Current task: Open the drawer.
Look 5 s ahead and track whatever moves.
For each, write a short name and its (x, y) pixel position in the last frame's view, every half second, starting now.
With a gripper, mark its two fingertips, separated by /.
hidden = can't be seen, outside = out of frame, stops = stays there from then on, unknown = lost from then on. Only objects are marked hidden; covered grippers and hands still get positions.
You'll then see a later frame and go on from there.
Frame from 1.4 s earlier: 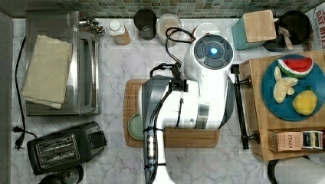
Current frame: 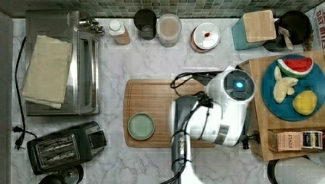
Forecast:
wooden drawer with black handle: (282, 107) (282, 107) (282, 107) (282, 107) (282, 107) (275, 108) (264, 109) (253, 110) (239, 112) (231, 113) (231, 113)
gripper: (219, 99)/(195, 100) (246, 103)/(223, 104) (259, 106)/(236, 107) (255, 104)/(232, 106) (248, 105)/(227, 104) (242, 109)/(222, 110) (239, 110)/(218, 110) (225, 111)/(205, 110) (196, 115)/(176, 116) (191, 115)/(171, 118) (191, 115)/(171, 118)

